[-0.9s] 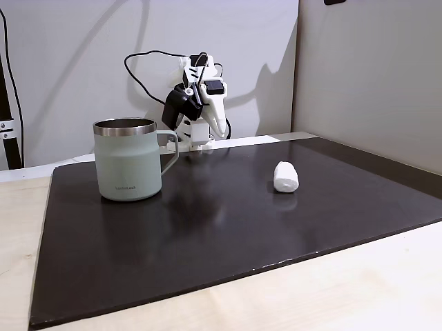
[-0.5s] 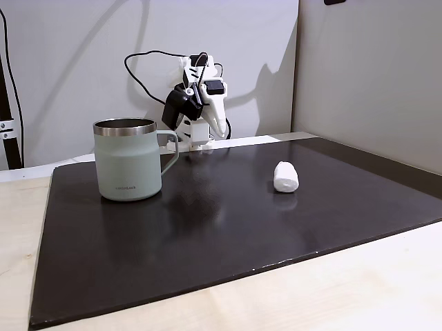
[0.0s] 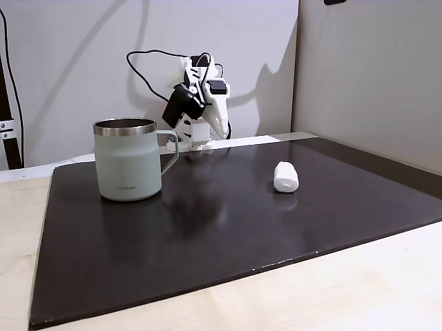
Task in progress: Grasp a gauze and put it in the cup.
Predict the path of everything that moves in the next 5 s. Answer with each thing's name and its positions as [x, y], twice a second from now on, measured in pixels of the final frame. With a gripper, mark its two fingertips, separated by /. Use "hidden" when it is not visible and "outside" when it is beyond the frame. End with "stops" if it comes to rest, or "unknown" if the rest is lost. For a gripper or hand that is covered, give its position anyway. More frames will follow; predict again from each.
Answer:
white gauze roll: [286, 177] [286, 177] [286, 177] [286, 177] [286, 177] [286, 177] [279, 175] [270, 135] [261, 85] [182, 53] [124, 65]
white robot gripper: [222, 137]/[227, 136] [229, 95]/[232, 93] [233, 104]/[251, 101] [242, 126]/[273, 126] [258, 156]/[294, 159] [266, 175]/[303, 180] [268, 178]/[291, 181] [262, 140]/[282, 142] [254, 92]/[275, 94] [186, 65]/[194, 68] [134, 76]/[134, 80]

